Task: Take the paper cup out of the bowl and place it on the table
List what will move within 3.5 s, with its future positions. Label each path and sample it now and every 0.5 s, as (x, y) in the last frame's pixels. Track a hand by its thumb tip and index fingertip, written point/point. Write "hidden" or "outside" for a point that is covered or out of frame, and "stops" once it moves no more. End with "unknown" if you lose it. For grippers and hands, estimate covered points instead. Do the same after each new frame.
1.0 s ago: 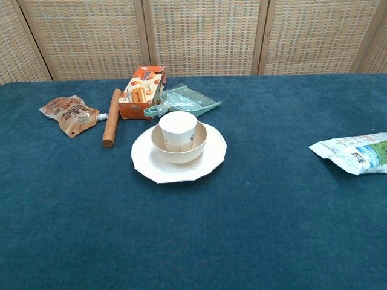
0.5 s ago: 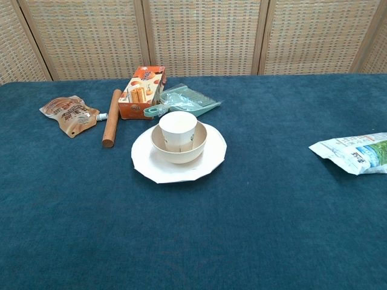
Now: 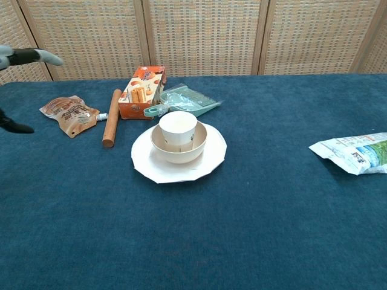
white paper cup: (178, 135) (178, 135) (180, 134) (175, 125) (137, 109) (78, 149) (73, 158) (73, 158)
five-fingered robot hand: (32, 130)/(61, 62) (135, 123)/(164, 82) (170, 133)/(192, 102) (169, 128)/(186, 104) (129, 111)/(148, 85) (67, 155)/(90, 122) (45, 162)/(76, 104) (0, 134)/(15, 66)

